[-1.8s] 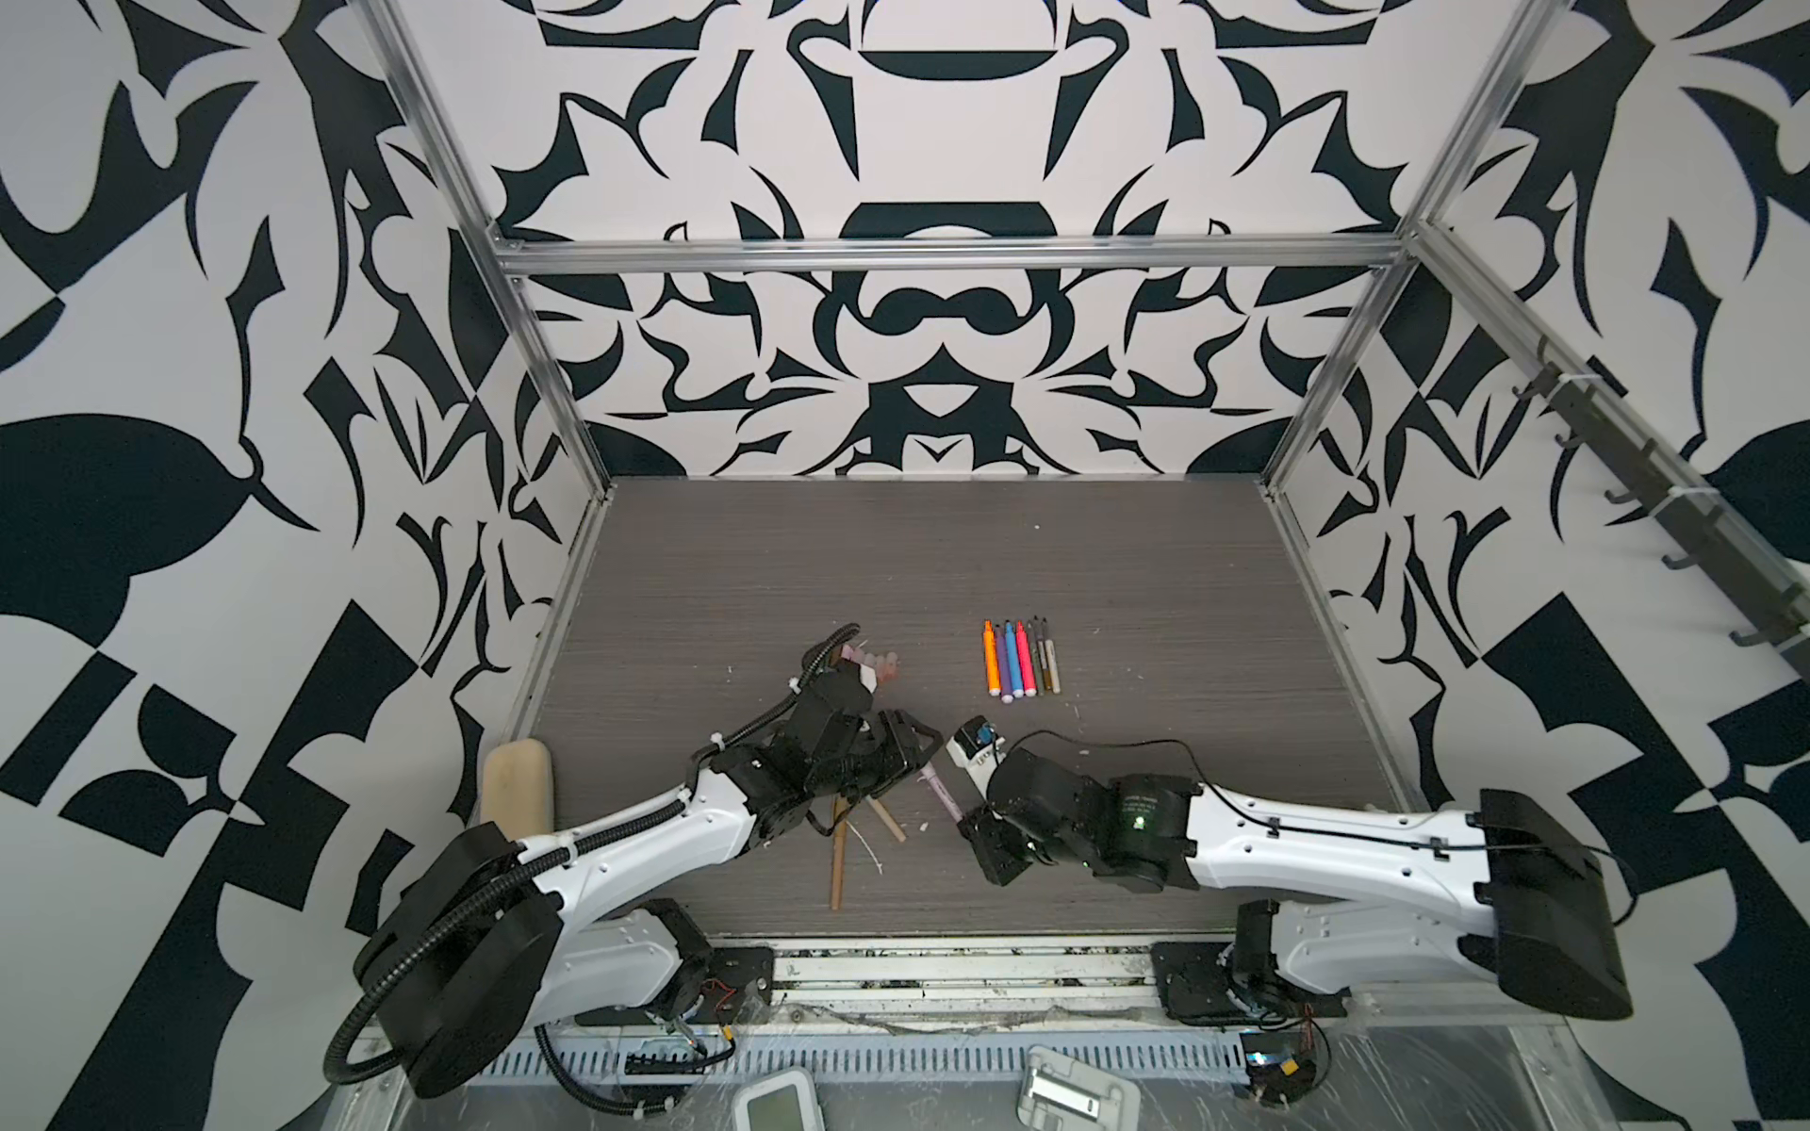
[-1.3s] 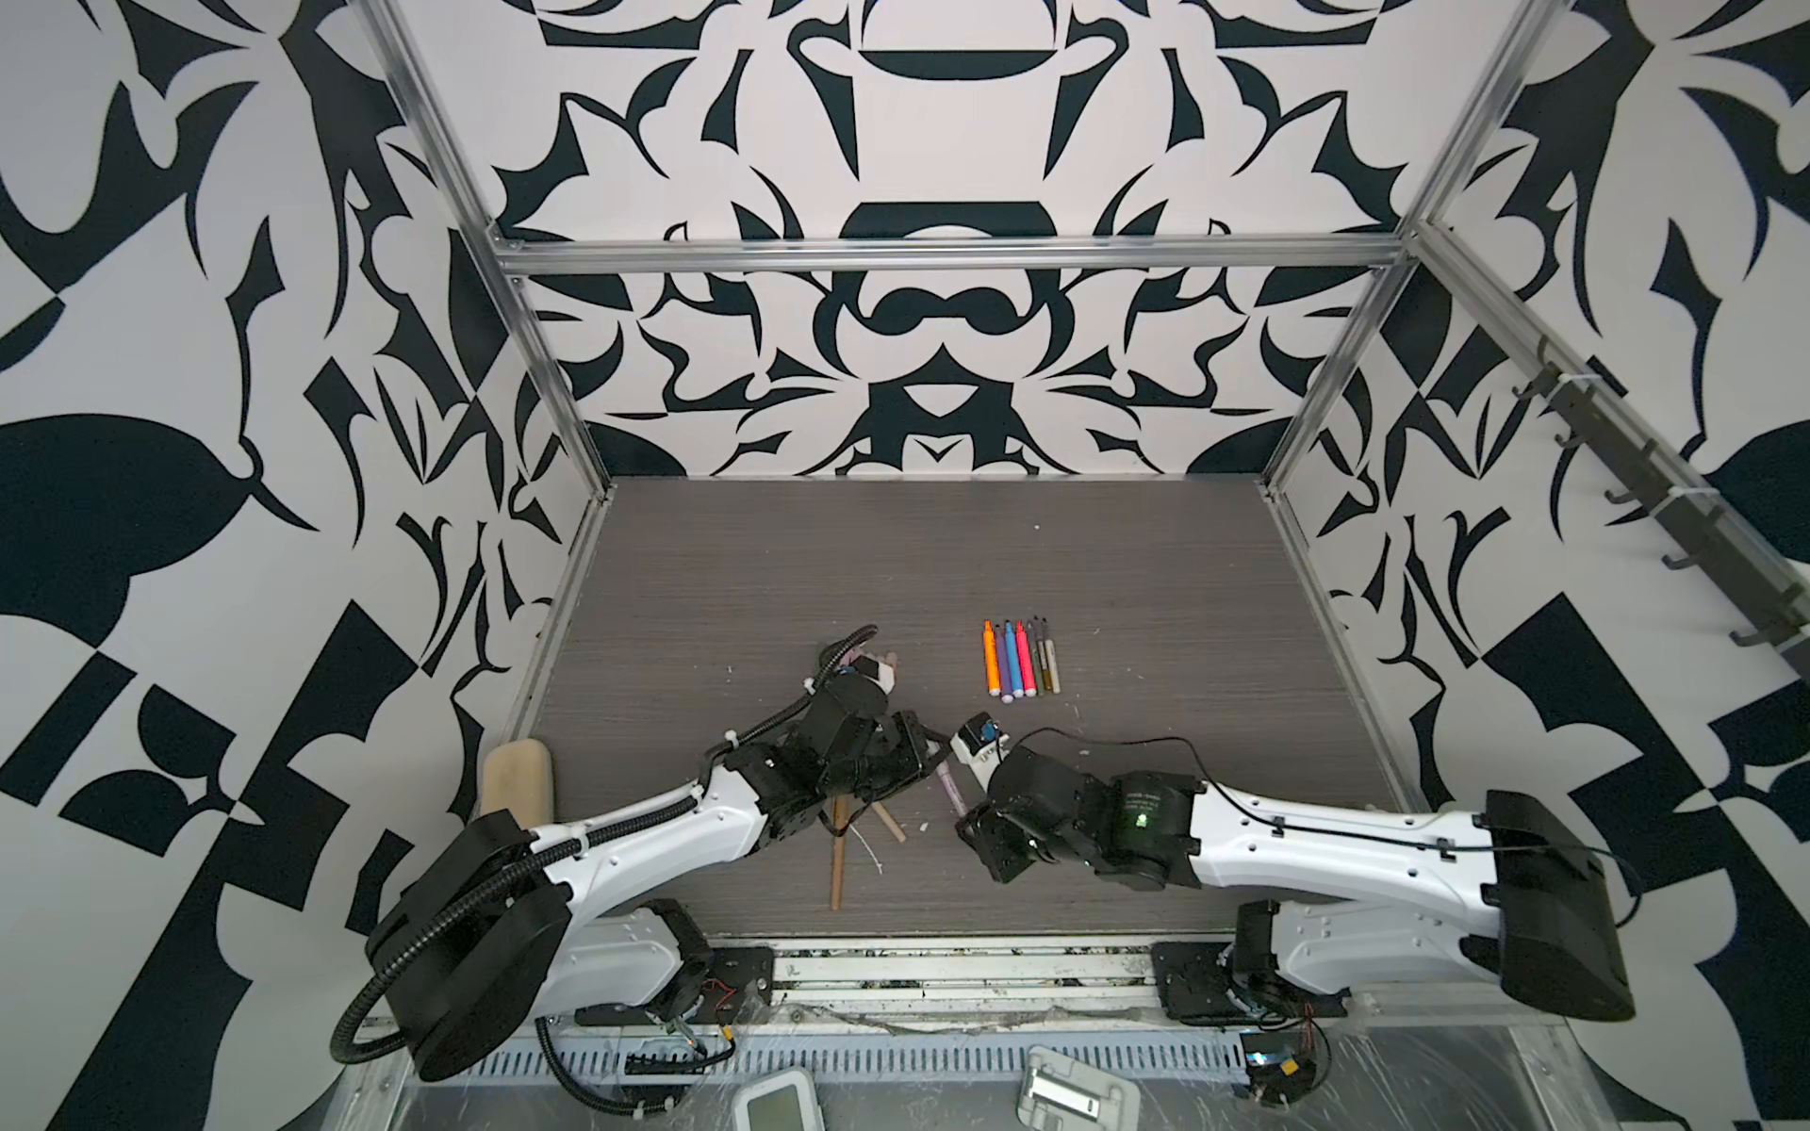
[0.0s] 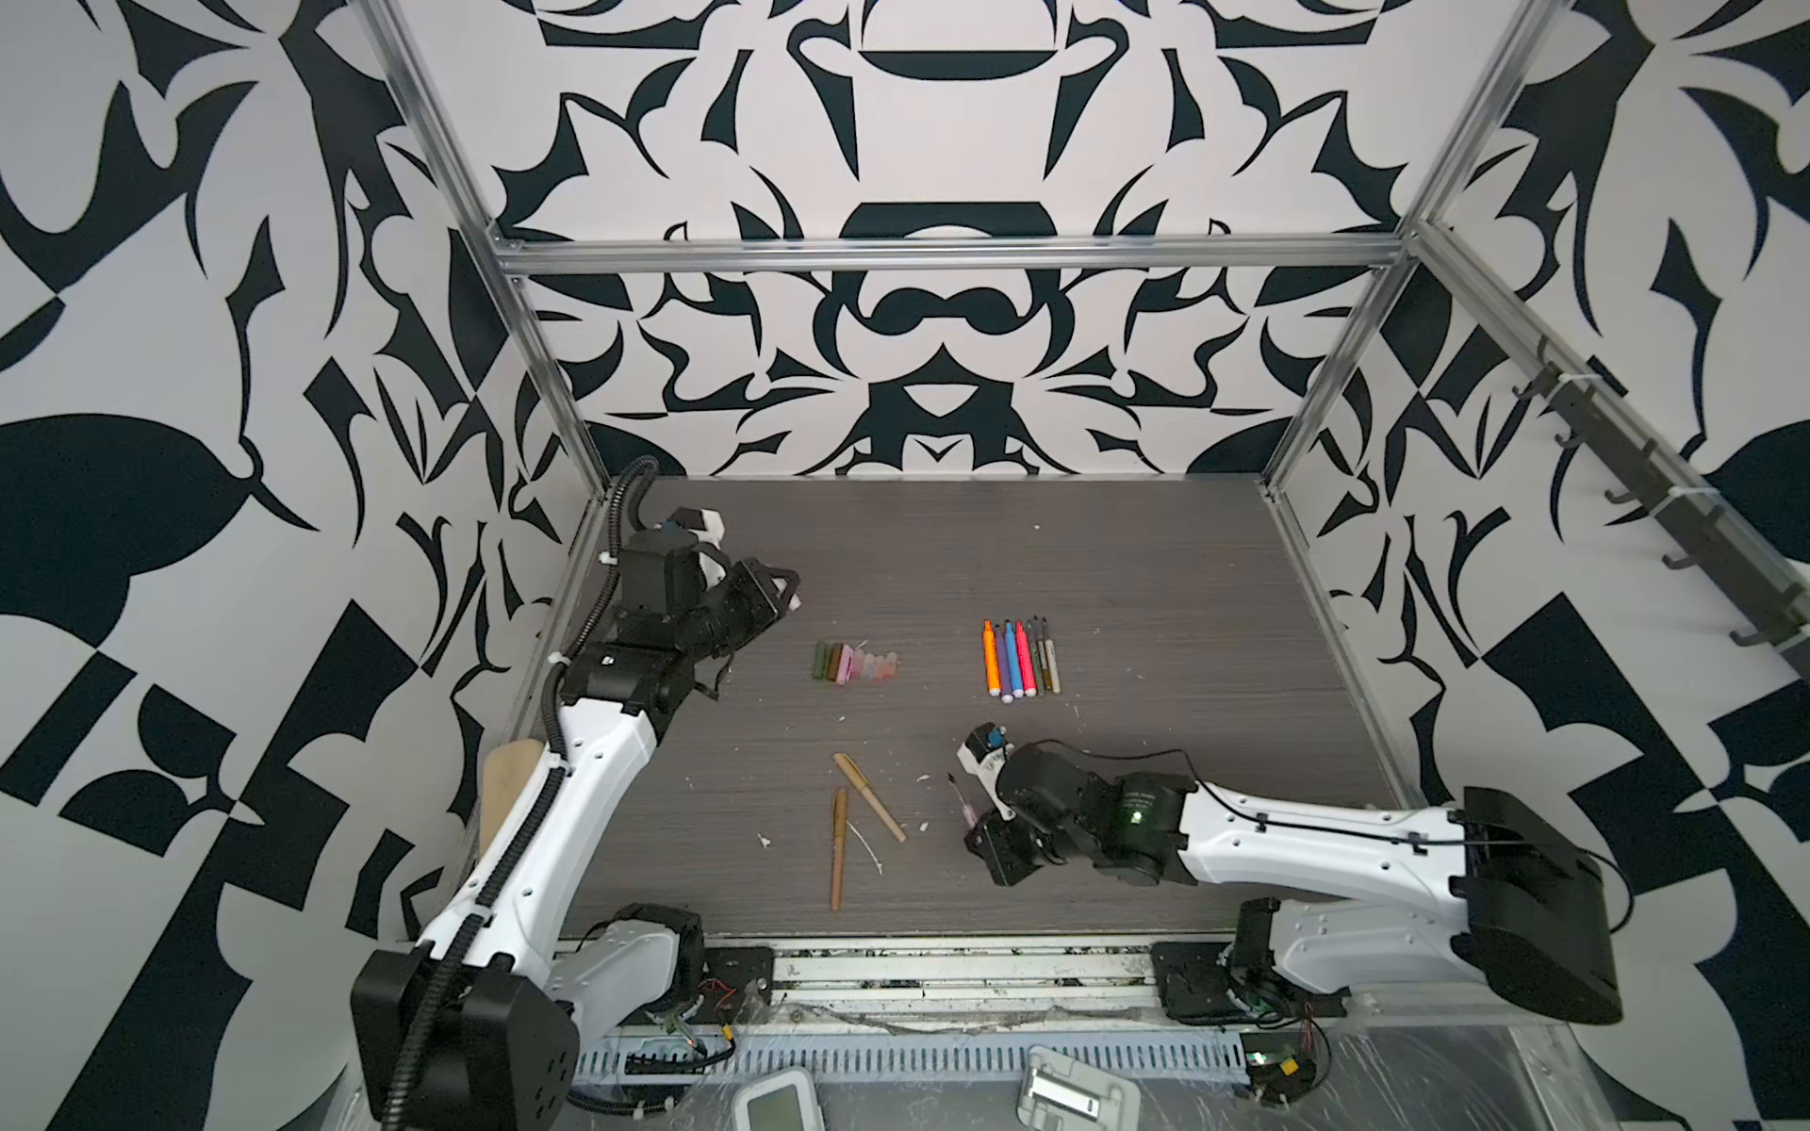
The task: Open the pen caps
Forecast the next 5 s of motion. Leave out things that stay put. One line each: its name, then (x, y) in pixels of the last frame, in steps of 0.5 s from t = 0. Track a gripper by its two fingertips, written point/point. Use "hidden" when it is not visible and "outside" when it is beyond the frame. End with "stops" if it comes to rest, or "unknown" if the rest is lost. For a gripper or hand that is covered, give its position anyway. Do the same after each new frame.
pale pink pen: (967, 811) (1054, 736) (1098, 671) (1079, 652) (1075, 647) (1075, 648) (1070, 651) stops
pale pink pen cap: (792, 599) (764, 681) (748, 745) stops
robot's left gripper: (794, 585)/(800, 580) (770, 646)/(777, 643) (752, 730)/(761, 728) stops
robot's right gripper: (968, 840)/(973, 838) (1054, 740)/(1059, 740) (1087, 675)/(1092, 676) (1065, 662)/(1068, 663) (1061, 659)/(1065, 660) (1061, 659)/(1065, 660) (1060, 661)/(1069, 664) (1058, 661)/(1068, 664) (1055, 660)/(1065, 664) (1062, 639)/(1076, 643) (1060, 691)/(1074, 693)

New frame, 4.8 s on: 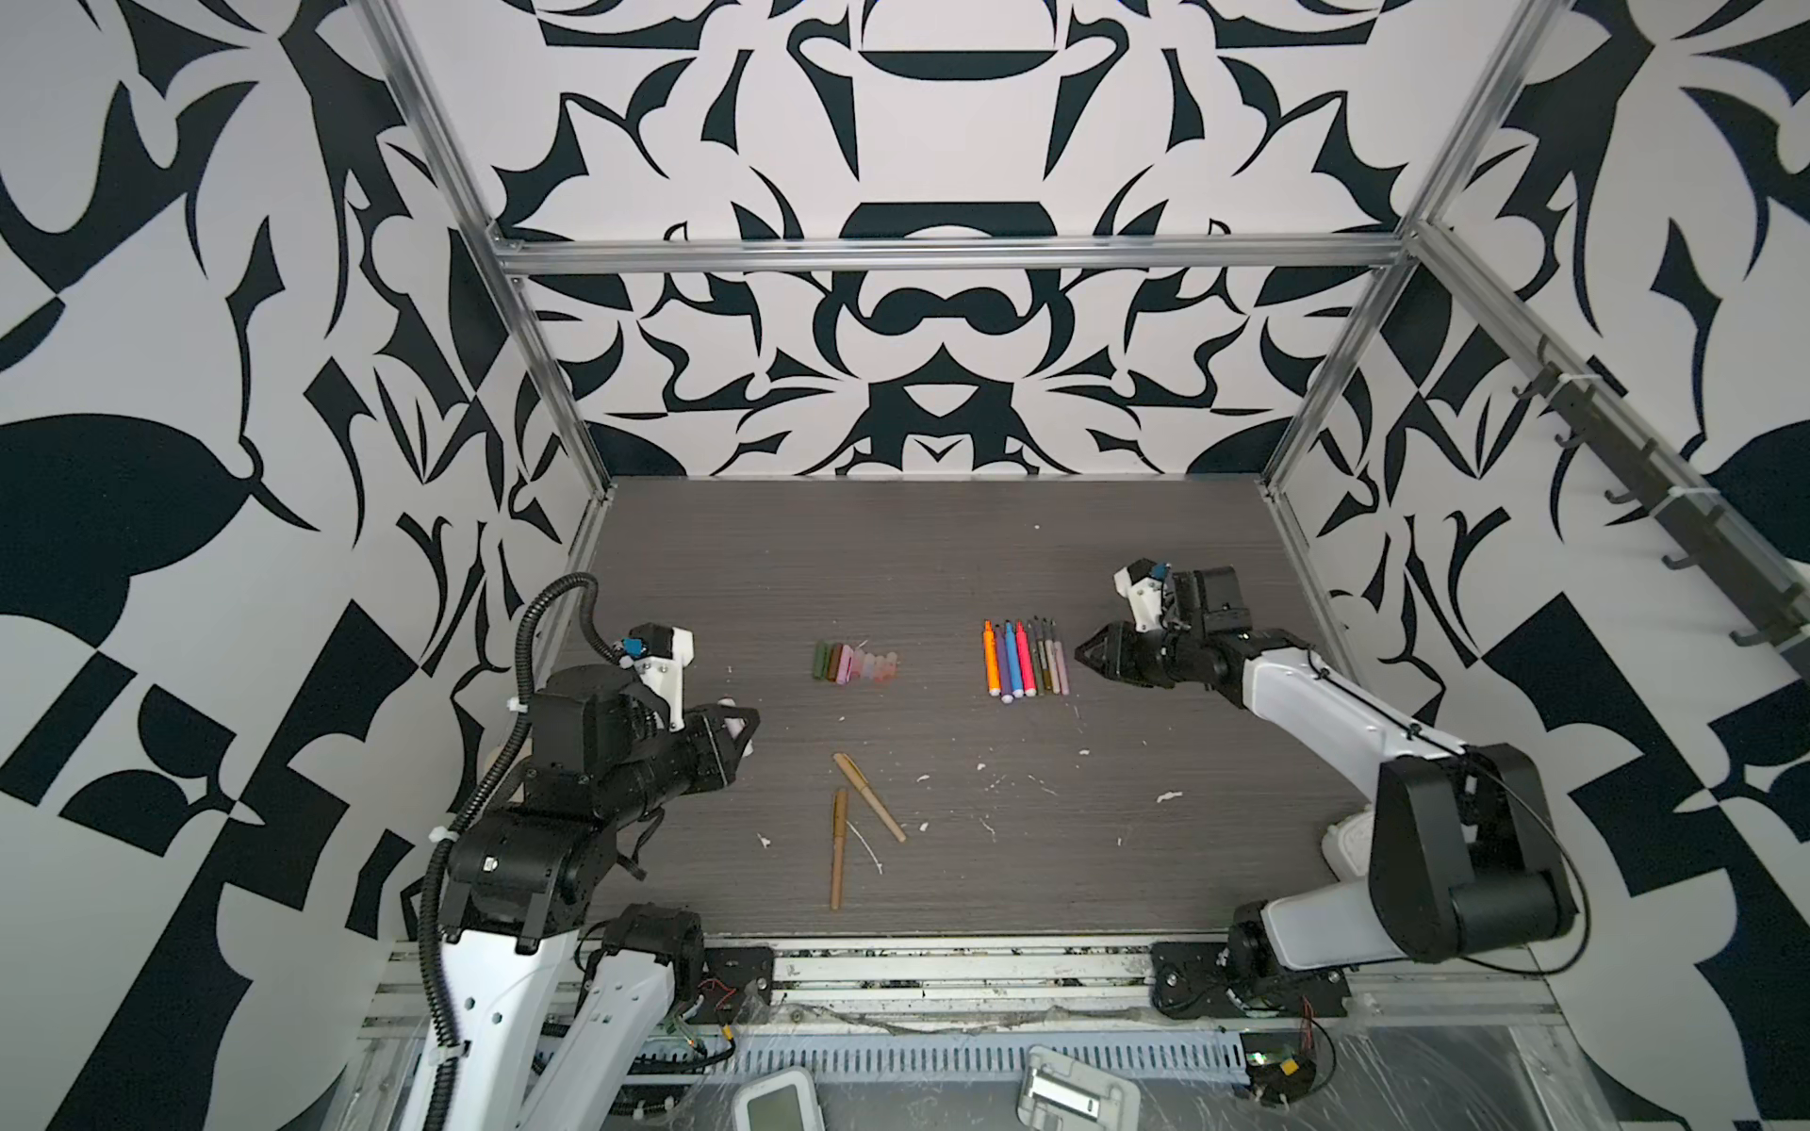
pale pink pen cap: (747, 746) (758, 738) (789, 656) (795, 628) (801, 650) (807, 667) stops
robot's left gripper: (748, 718)/(756, 716) (758, 716)/(766, 713) (791, 650)/(798, 647) (797, 630)/(804, 628) (800, 656)/(808, 654) (799, 661)/(818, 655) (805, 659)/(824, 653) (807, 659)/(825, 652) (797, 643)/(820, 636) (780, 587)/(806, 583) (780, 590)/(807, 588)
robot's right gripper: (1075, 654)/(1089, 658) (1026, 759)/(1041, 756) (1051, 825)/(1065, 820) (1044, 831)/(1060, 824) (1045, 828)/(1061, 820) (1045, 829)/(1062, 821) (1045, 829)/(1062, 821) (1045, 829)/(1062, 821) (1051, 828)/(1066, 822) (930, 841)/(947, 827) (882, 834)/(899, 817)

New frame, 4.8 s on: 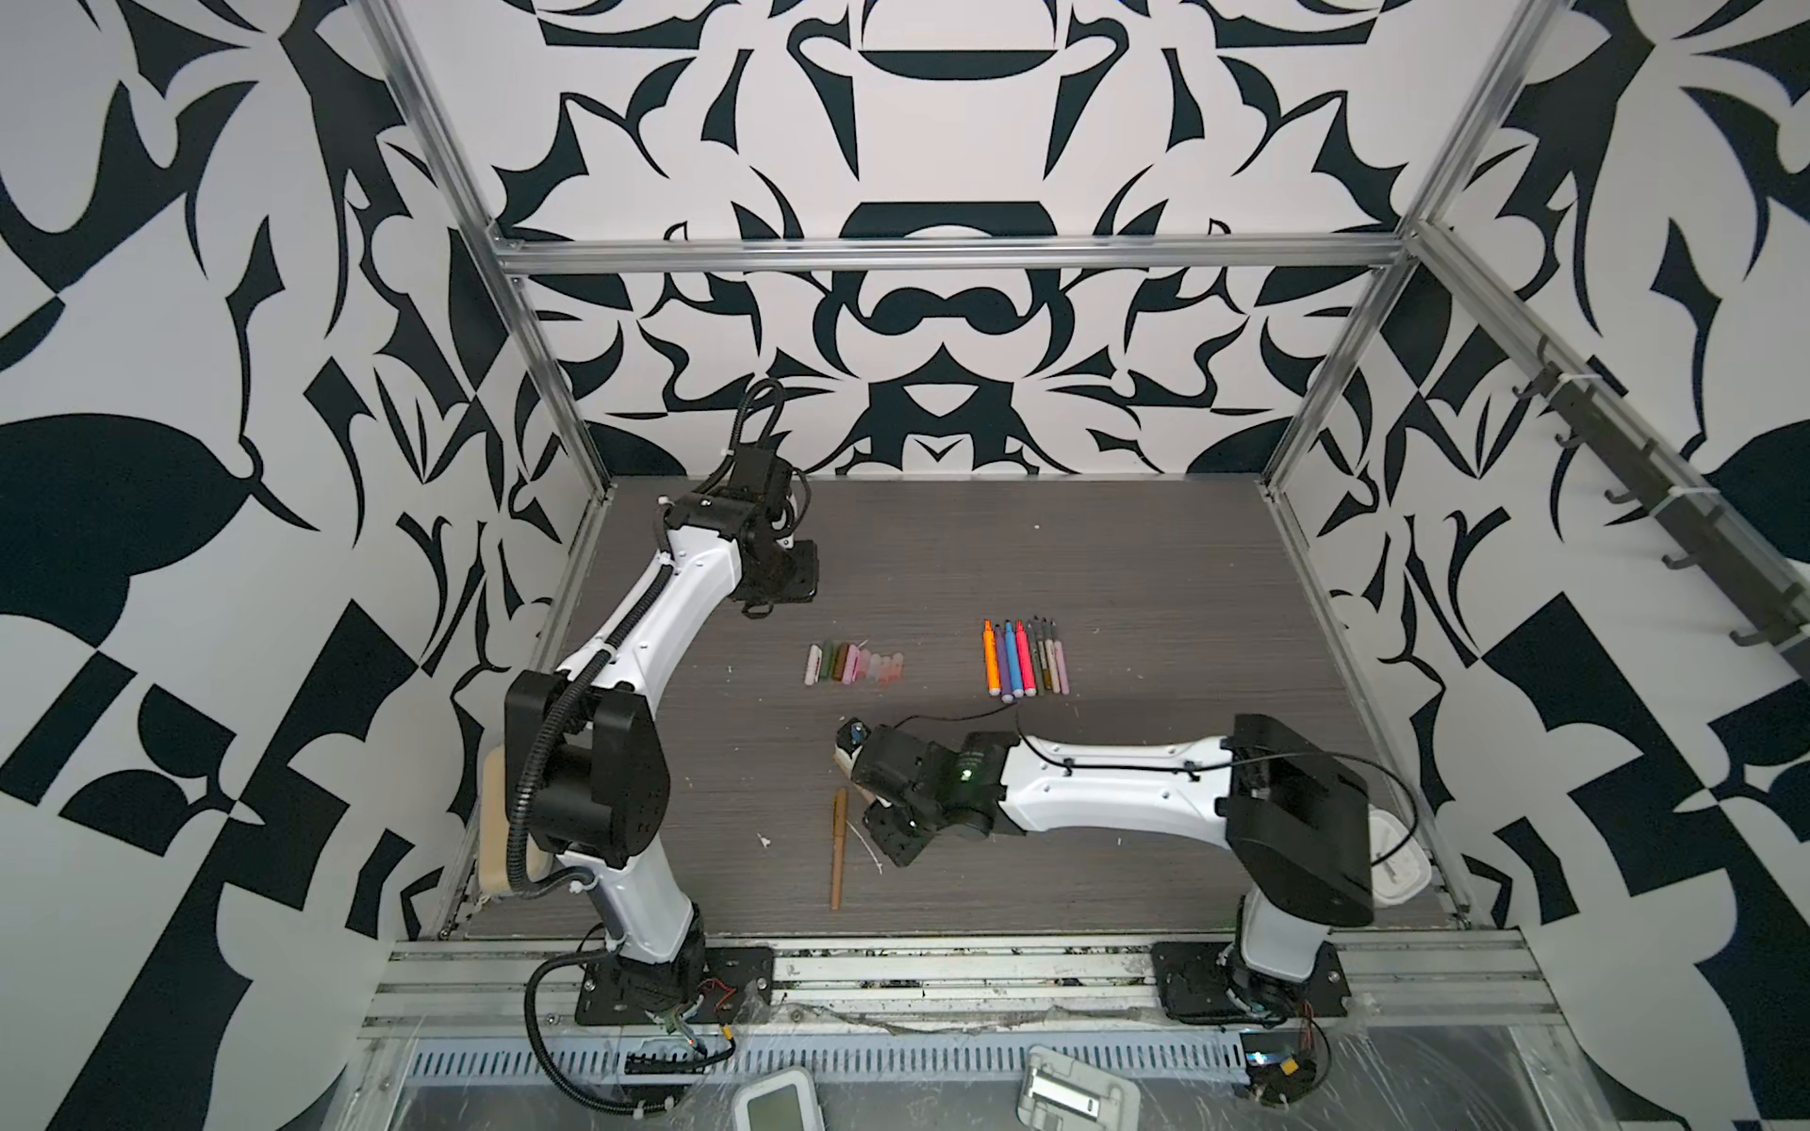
tan pen: hidden hidden hidden (976, 775) (1035, 769) (1033, 769) (1025, 773) (1021, 780) (1012, 775) (1007, 766) (1001, 758)
tan pen cap: (849, 769) hidden hidden (953, 738) (1018, 727) (1016, 724) (1012, 729) (1010, 737) (999, 733) (990, 726) (981, 718)
robot's left gripper: (783, 589)/(810, 587) (780, 590)/(807, 588) (780, 591)/(807, 589) (793, 591)/(823, 589) (880, 599)/(906, 595) (973, 735)/(1000, 730) (983, 729)/(1010, 721) (987, 740)/(1011, 728) (998, 740)/(1021, 728) (993, 741)/(1017, 729) (955, 727)/(985, 716)
robot's right gripper: (877, 829)/(893, 813) (887, 839)/(902, 823) (893, 829)/(897, 825) (971, 812)/(975, 809) (1045, 813)/(1049, 811) (1043, 812)/(1047, 810) (1033, 811)/(1037, 809) (1033, 824)/(1037, 822) (1019, 833)/(1022, 831) (1022, 820)/(1026, 818) (1017, 794)/(1021, 792)

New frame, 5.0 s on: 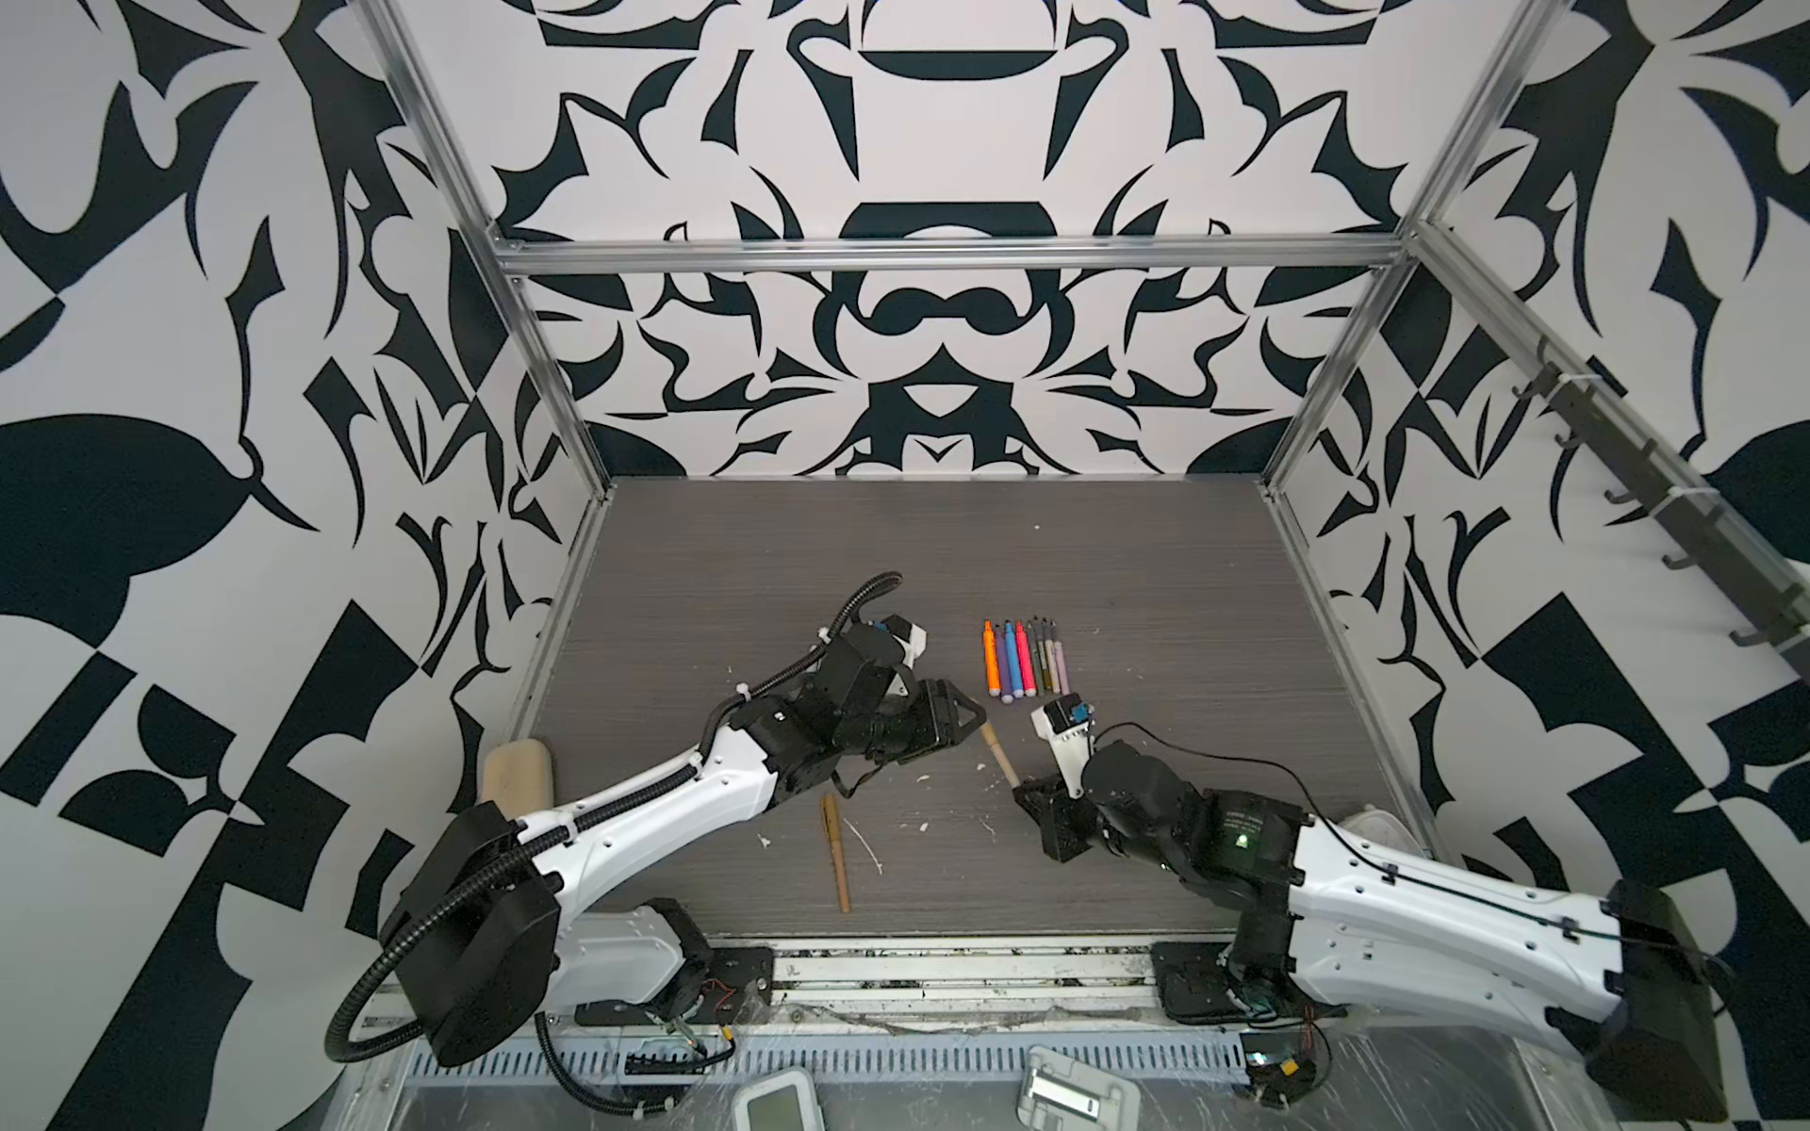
tan pen: (1001, 758) (994, 758) (978, 739) (959, 743) (952, 738) (947, 731) (942, 724) (953, 769) (1027, 800) (1044, 800) (1046, 800)
tan pen cap: (981, 718) (979, 716) (967, 698) (951, 698) (941, 694) (933, 687) (925, 681) (860, 580) (792, 625) (792, 664) (799, 667)
robot's left gripper: (955, 727)/(985, 716) (976, 721)/(992, 714) (974, 700)/(980, 697) (962, 697)/(968, 696) (916, 677)/(922, 674) (931, 680)/(937, 677) (931, 672)/(936, 668) (865, 576)/(870, 571) (792, 621)/(799, 619) (789, 663)/(797, 661) (789, 663)/(805, 659)
robot's right gripper: (1017, 794)/(1021, 792) (1002, 795)/(1005, 794) (988, 758)/(1018, 746) (1009, 693)/(1036, 700) (1001, 741)/(1024, 749) (927, 690)/(951, 690) (930, 726)/(940, 726) (943, 781)/(947, 781) (1019, 815)/(1023, 814) (1036, 817)/(1041, 816) (1037, 813)/(1041, 812)

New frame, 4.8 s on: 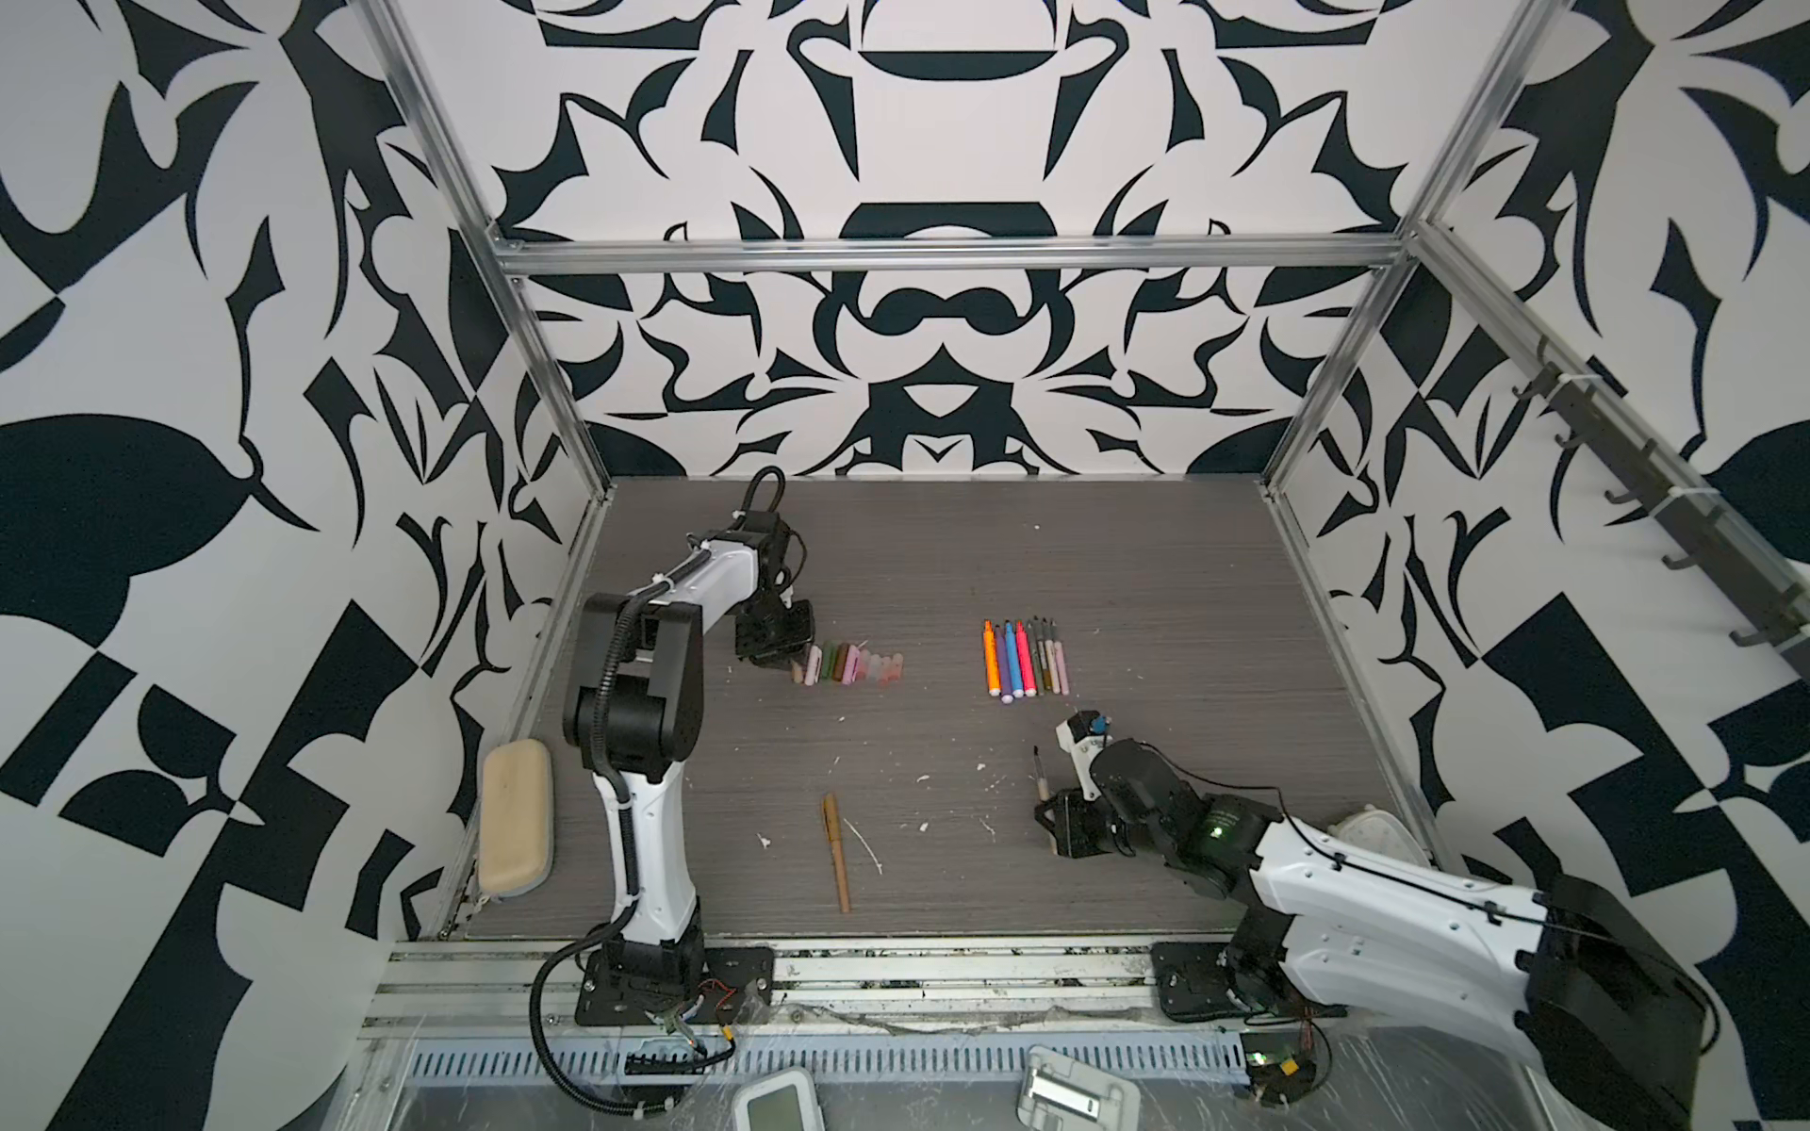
tan pen: (1046, 800) (1046, 800) (1046, 800) (1046, 800) (1054, 774) (1074, 703) (1087, 654) (1084, 652) (1074, 656) stops
robot's left gripper: (789, 663)/(804, 660) (790, 662)/(805, 657) (796, 658)/(808, 653) (800, 658)/(812, 652) (792, 651)/(804, 645) (788, 635)/(798, 630) (761, 698)/(771, 695) stops
robot's right gripper: (1037, 814)/(1042, 813) (1037, 812)/(1041, 812) (1037, 811)/(1041, 810) (1036, 813)/(1041, 812) (1042, 814)/(1046, 813) (1079, 678)/(1084, 679) (1082, 666)/(1086, 668) (1076, 661)/(1081, 664) stops

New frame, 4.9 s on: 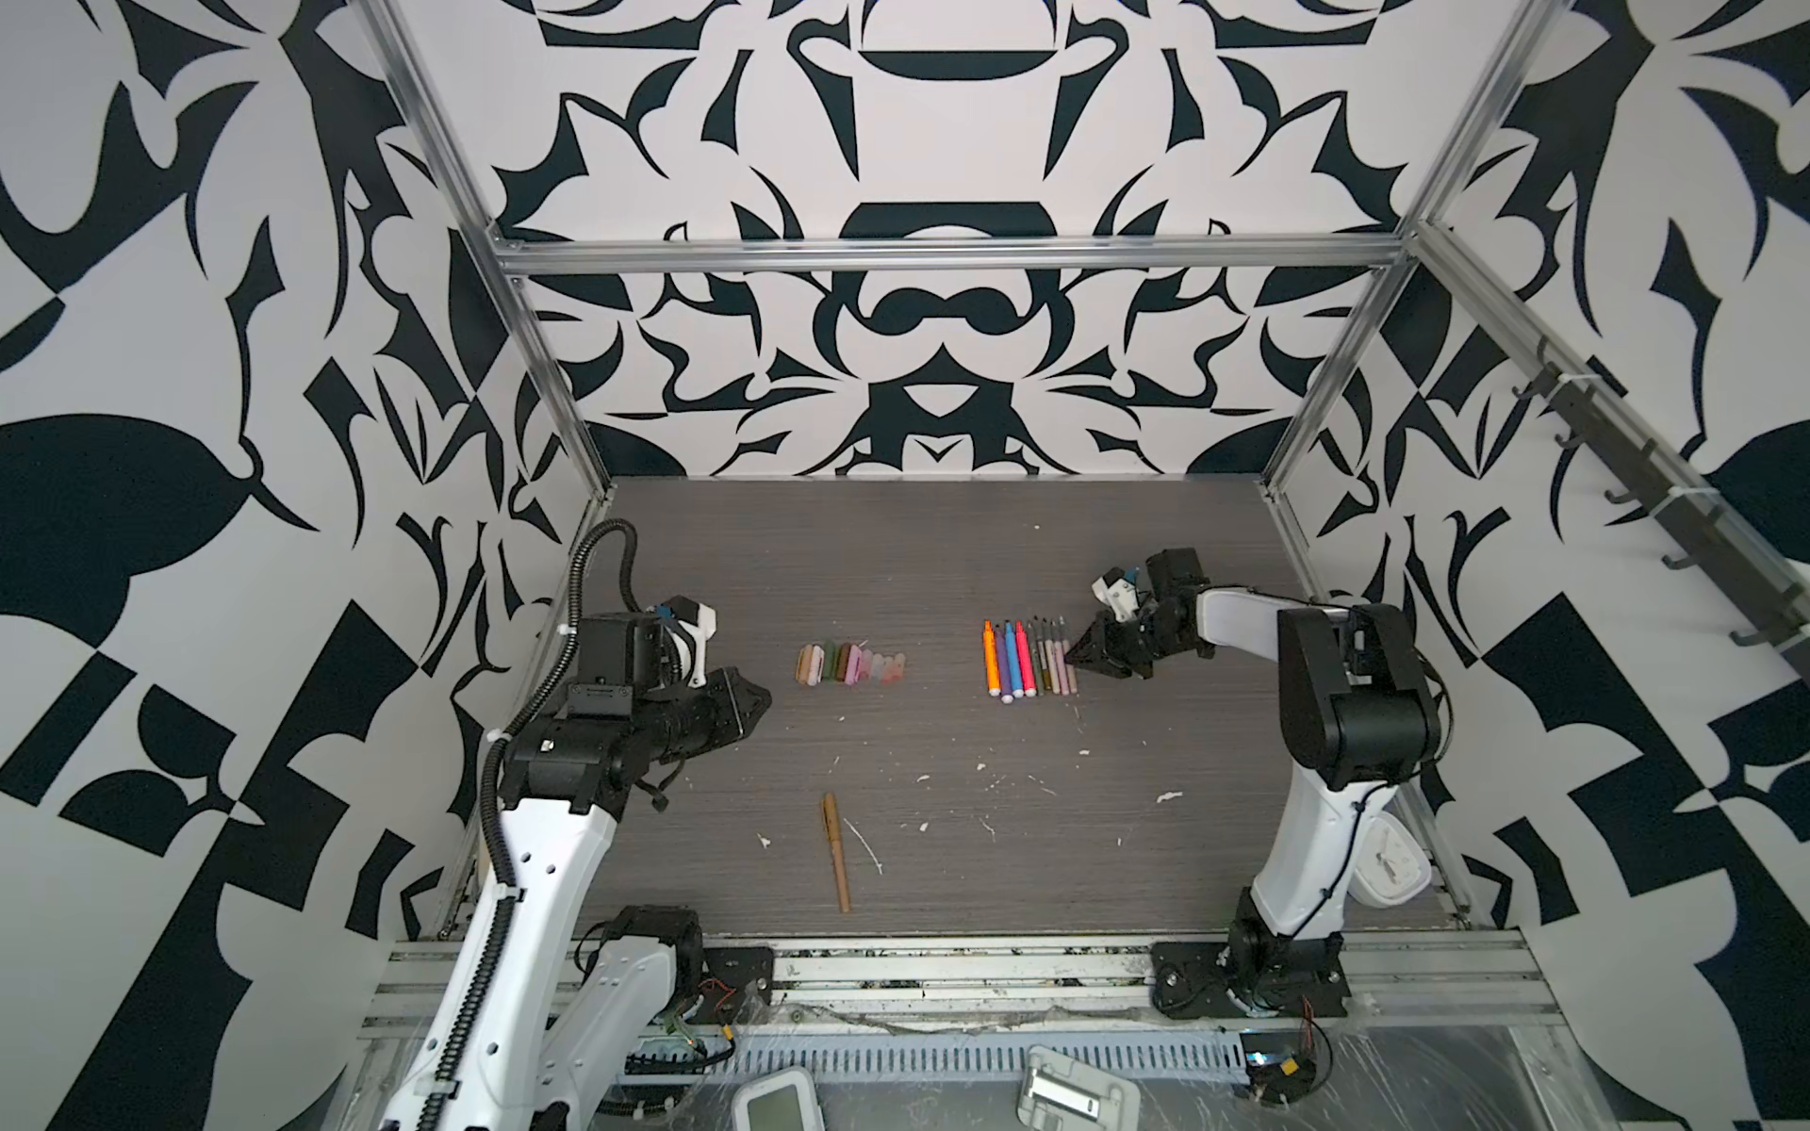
orange-brown capped pen: (837, 851) (837, 851) (837, 851) (837, 851) (837, 851) (837, 851) hidden hidden (992, 796) (987, 801) (975, 775)
robot's right gripper: (1064, 659)/(1070, 662) (1060, 657)/(1070, 662) (1060, 651)/(1072, 657) (1084, 644)/(1100, 650) (911, 742)/(927, 733) (831, 901)/(848, 885) (845, 895)/(854, 889) (952, 835)/(957, 833) (1013, 848)/(1018, 845) (991, 830)/(996, 828) (981, 780)/(986, 777)

